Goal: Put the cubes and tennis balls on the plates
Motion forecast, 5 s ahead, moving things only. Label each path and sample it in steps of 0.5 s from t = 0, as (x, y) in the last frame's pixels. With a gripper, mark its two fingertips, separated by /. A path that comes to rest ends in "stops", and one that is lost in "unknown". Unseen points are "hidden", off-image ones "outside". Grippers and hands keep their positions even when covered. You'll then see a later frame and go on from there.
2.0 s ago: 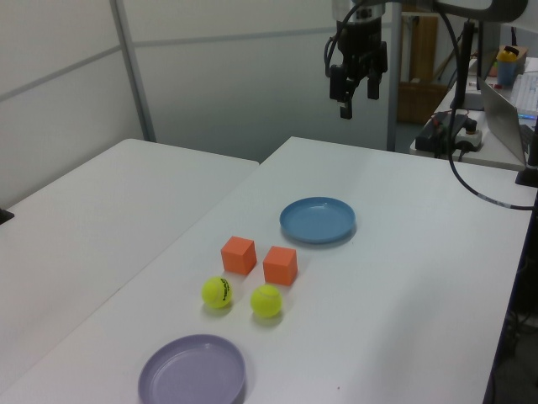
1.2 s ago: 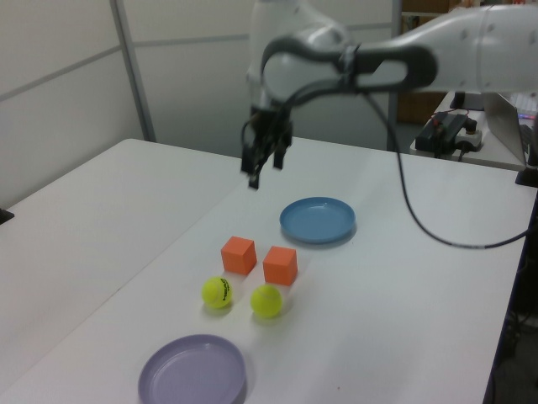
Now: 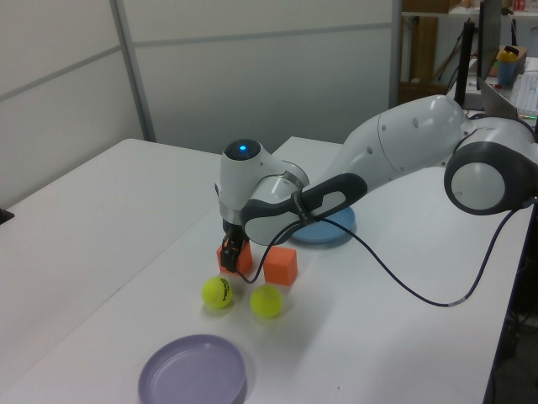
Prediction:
orange cube: (235, 256) (229, 243) (266, 200) (294, 211) (305, 217) (311, 221) stops
orange cube: (280, 265) (280, 265) (280, 265) (280, 265) (280, 265) (280, 265) (280, 266) (274, 228) (309, 181) (330, 193) (328, 207)
gripper: (245, 248)/(233, 270) (239, 240)/(228, 257) (274, 197)/(263, 213) (310, 207)/(296, 226) (300, 183)/(281, 206) (286, 227)/(272, 255) (292, 248)/(281, 278) (286, 219)/(273, 237) (329, 179)/(314, 194) (344, 186)/(329, 202) (337, 176)/(314, 195)

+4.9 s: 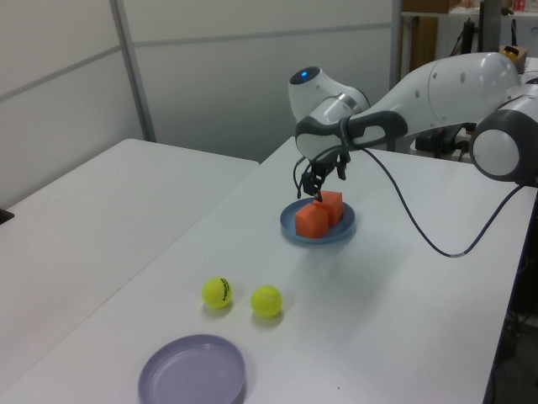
yellow tennis ball with black logo: (217, 292) (217, 292) (217, 292) (217, 292) (216, 293) (199, 303) (206, 353) (184, 381) (172, 397) stops
yellow tennis ball: (266, 301) (266, 301) (266, 301) (266, 301) (266, 301) (266, 301) (266, 301) (266, 301) (266, 301) (264, 299) (242, 288)
gripper: (342, 180)/(320, 200) (287, 180)/(265, 200) (243, 247)/(225, 275) (219, 268)/(205, 300) (220, 281)/(209, 306) (195, 284)/(184, 308) (210, 308)/(192, 346) (235, 266)/(216, 304) (279, 263)/(264, 298) (280, 288)/(269, 320) (255, 282)/(244, 307)

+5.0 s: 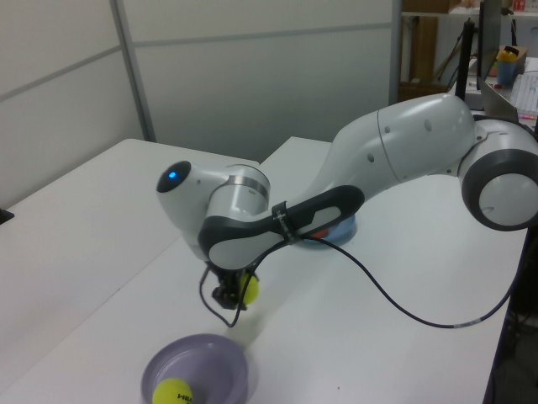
yellow tennis ball: (242, 288) (216, 345) (198, 352) (194, 345) stops
gripper: (255, 282)/(244, 307) (225, 320)/(213, 354) (216, 299)/(199, 338) (245, 200)/(219, 225) (324, 154)/(298, 175) (342, 135)/(314, 154) (356, 110)/(326, 125) (378, 75)/(346, 88) (405, 65)/(373, 79) (399, 82)/(371, 97) (397, 84)/(373, 101)

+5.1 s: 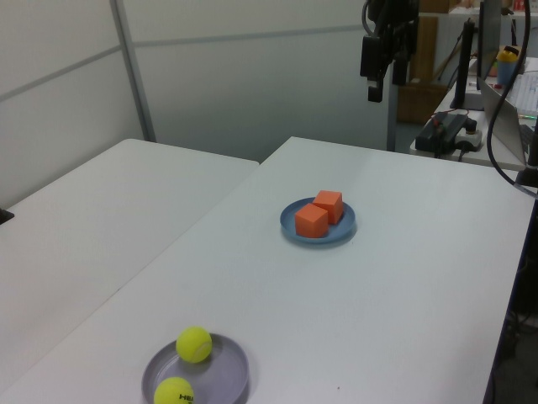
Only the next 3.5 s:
gripper: (396, 85)/(373, 101) (390, 94)/(375, 104) (384, 100)/(379, 104) (381, 102)/(381, 102) (383, 101)/(380, 103) (384, 100)/(380, 103) (385, 99)/(379, 104) (389, 94)/(374, 106)

